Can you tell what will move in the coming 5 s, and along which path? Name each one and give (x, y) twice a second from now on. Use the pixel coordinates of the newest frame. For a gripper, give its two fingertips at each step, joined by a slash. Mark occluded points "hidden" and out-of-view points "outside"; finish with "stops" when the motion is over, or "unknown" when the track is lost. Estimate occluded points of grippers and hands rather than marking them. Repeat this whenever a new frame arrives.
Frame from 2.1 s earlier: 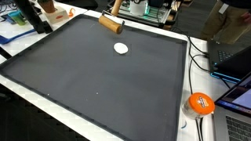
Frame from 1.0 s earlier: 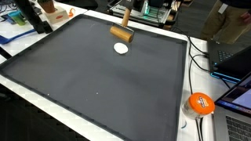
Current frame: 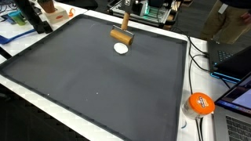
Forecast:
wooden dough roller: (124, 30) (121, 31) (120, 32) (120, 31) (121, 29) (120, 29) (119, 31) (118, 33) (116, 35) (114, 36) (112, 38)
gripper: (125, 8)/(132, 11) (121, 9)/(129, 12) (119, 9)/(128, 12) (119, 6)/(128, 10) (120, 4)/(130, 8) (119, 4)/(129, 8) (115, 8)/(125, 12) (116, 9)/(127, 13) (116, 10)/(127, 14) (112, 11)/(122, 16) (108, 11)/(118, 16)

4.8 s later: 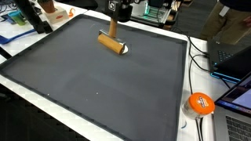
wooden dough roller: (112, 37) (112, 38) (115, 35) (118, 34) (120, 35) (118, 36) (115, 39) (114, 44) (114, 46) stops
gripper: (109, 10)/(119, 15) (109, 12)/(119, 17) (110, 8)/(120, 14) (114, 10)/(124, 14) (114, 11)/(124, 16) (112, 13)/(122, 18) (106, 17)/(117, 22) (105, 23)/(115, 28) (103, 28)/(113, 33) (103, 30)/(113, 35) (103, 32)/(113, 37)

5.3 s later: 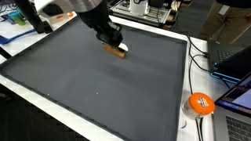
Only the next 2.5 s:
gripper: (102, 35)/(112, 40) (101, 39)/(110, 43) (102, 41)/(112, 46) (104, 40)/(114, 44) (105, 40)/(115, 44) (94, 21)/(106, 26)

